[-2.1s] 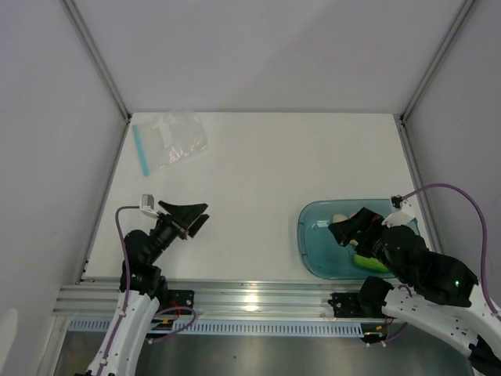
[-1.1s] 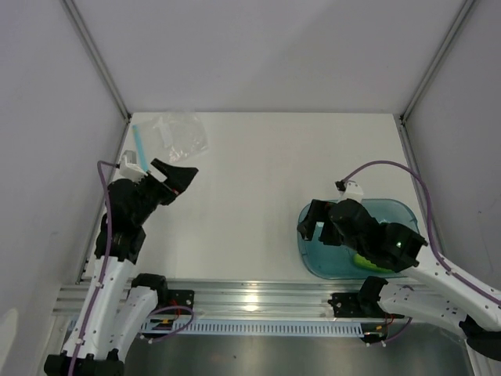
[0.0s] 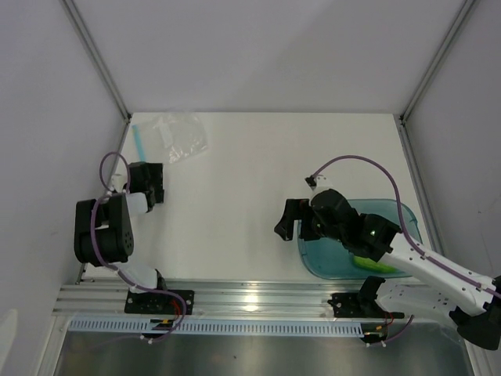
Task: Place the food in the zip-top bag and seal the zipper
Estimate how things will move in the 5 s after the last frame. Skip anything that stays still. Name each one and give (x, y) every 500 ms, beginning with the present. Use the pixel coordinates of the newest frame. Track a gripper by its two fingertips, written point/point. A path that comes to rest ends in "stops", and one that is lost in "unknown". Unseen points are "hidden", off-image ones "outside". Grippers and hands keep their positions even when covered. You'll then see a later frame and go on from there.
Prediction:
clear zip-top bag with blue zipper: (169, 143) (169, 141) (169, 140) (169, 138) (170, 135) (170, 135) (171, 135) (172, 135) (177, 134) (185, 133) (196, 142)
robot's left gripper: (162, 189)/(161, 166) (164, 173)/(161, 150) (163, 169)/(161, 152) (162, 162)/(162, 162) (162, 156)/(162, 156) (152, 157)/(156, 134) (138, 168)/(141, 145) (136, 163)/(138, 142) (151, 154)/(153, 137) (171, 148)/(172, 143) (180, 156)/(180, 156)
robot's right gripper: (276, 228)/(302, 226) (283, 218)/(308, 217) (289, 212)/(314, 211) (292, 209)/(317, 208) (291, 210)/(316, 209) (285, 212)/(310, 210) (286, 211)/(310, 210) (289, 210)/(314, 209) (291, 209)/(315, 208) (292, 209)/(316, 208) (296, 209)/(321, 210)

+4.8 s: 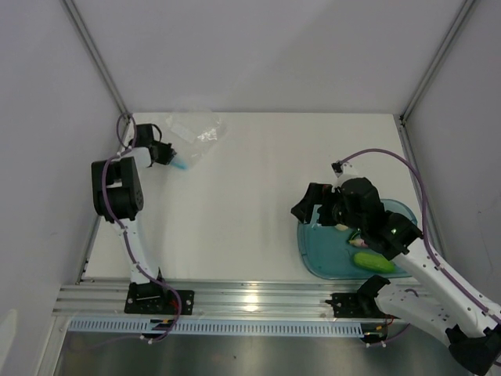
clear zip-top bag with blue zipper: (188, 133) (214, 161) (229, 186) (236, 199) (241, 204) (244, 207) (245, 207) (246, 206) (243, 205) (231, 203) (224, 210)
robot's left gripper: (175, 154)/(175, 154) (199, 158)/(199, 158) (217, 193)/(217, 193) (226, 205)/(226, 205) (228, 208)/(228, 208) (229, 213)/(229, 213) (231, 215)/(231, 215) (232, 215)/(232, 215) (218, 218)/(227, 212) (207, 232)/(215, 229) (216, 235)/(223, 231)
robot's right gripper: (293, 209)/(317, 209) (293, 218)/(319, 219) (255, 238)/(275, 226) (227, 234)/(243, 221) (223, 232)/(236, 221) (222, 232)/(236, 222) (224, 231)/(233, 225) (235, 227)/(235, 227) (240, 226)/(240, 226) (243, 217)/(243, 217) (239, 221)/(239, 221)

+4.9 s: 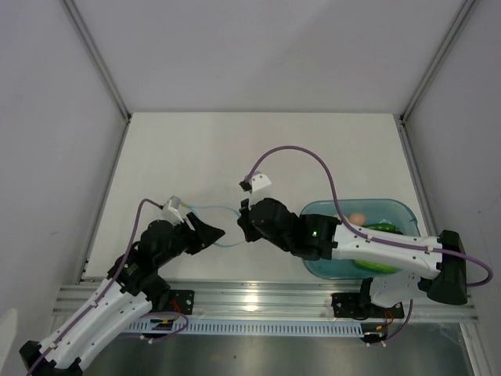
clear zip-top bag with blue zipper: (225, 210) (216, 215) (221, 229) (226, 234) (230, 236) (232, 239) stops
purple eggplant: hidden hidden hidden hidden (373, 241) (373, 241) (373, 241) (373, 241) (373, 241) (371, 224) (357, 204)
robot's left gripper: (215, 236)/(223, 231) (207, 218)/(207, 218) (221, 221)/(221, 221) (232, 228)/(232, 228) (239, 233)/(239, 233) (242, 236)/(242, 236) stops
robot's right gripper: (239, 220)/(239, 220) (246, 216)/(246, 216) (248, 230)/(251, 229) (278, 214)/(300, 214) (346, 195)/(372, 213) (384, 214)/(401, 238) (393, 225)/(403, 249) (389, 227)/(397, 248) (389, 236)/(394, 247) (399, 210)/(406, 222) (361, 183)/(371, 189)

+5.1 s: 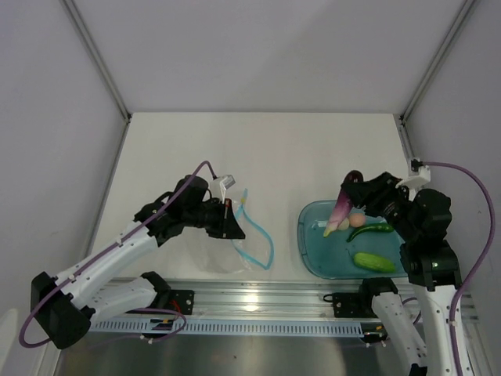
clear zip-top bag with blue zipper: (235, 240) (237, 240) (250, 243) (262, 246) (257, 247) (251, 250) (256, 244) (255, 245) stops
purple eggplant: (344, 202) (282, 229) (264, 228) (262, 240) (269, 244) (260, 248) (249, 258) (242, 256) (232, 252) stops
robot's left gripper: (244, 236)/(244, 236) (249, 236)/(249, 236) (254, 237)/(254, 237) (259, 235)/(259, 235) (256, 230)/(256, 230) (251, 232)/(251, 232) stops
robot's right gripper: (344, 183)/(353, 187) (272, 214)/(283, 209) (255, 215)/(265, 207) (250, 232)/(261, 223) (260, 234)/(271, 226) (250, 235)/(269, 224) (256, 223)/(279, 212) (311, 191)/(340, 196) (361, 193)/(383, 213) (378, 219)/(394, 242) (383, 222)/(395, 245)

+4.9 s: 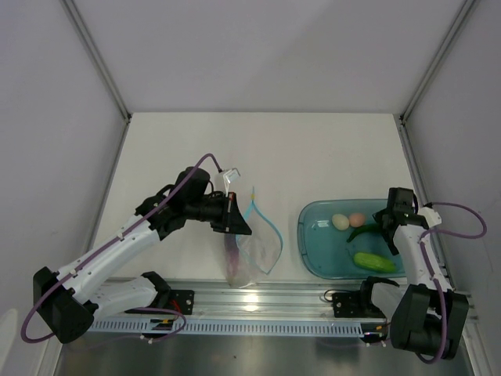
dark green chili pepper: (373, 230) (373, 230) (373, 230) (373, 235) (370, 227) (349, 208) (298, 226) (261, 229) (260, 216) (259, 238) (266, 239)
robot's right gripper: (382, 223)/(395, 246) (381, 219)/(392, 241) (382, 222)/(391, 240) (385, 227)/(388, 233) (391, 212)/(395, 219) (352, 187)/(356, 190) (285, 216)/(288, 212) (250, 217)/(254, 212) (252, 203)/(256, 199) (249, 227)/(254, 223) (257, 228)/(263, 225)

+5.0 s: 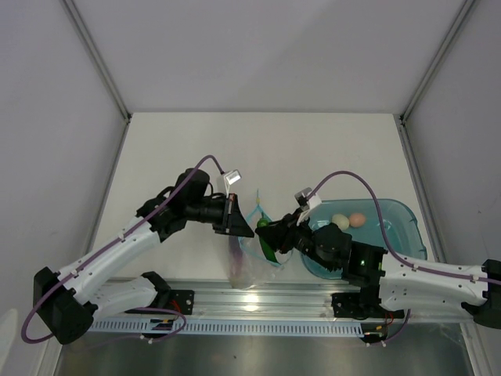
dark green chili pepper: (266, 239) (261, 258) (259, 273) stops
light green cucumber: hidden hidden (375, 265) (375, 265) (375, 265) (375, 265) (375, 265) (375, 262) (375, 252) (367, 233) (352, 214)
robot's right gripper: (257, 228)/(263, 225) (250, 229)/(267, 222) (261, 221)/(279, 214) (322, 196)/(341, 203) (365, 204)/(383, 229) (389, 230)/(394, 258) (379, 242)/(382, 269) (370, 250)/(373, 274) (371, 253)/(373, 264) (371, 227)/(375, 239) (326, 198)/(335, 204)

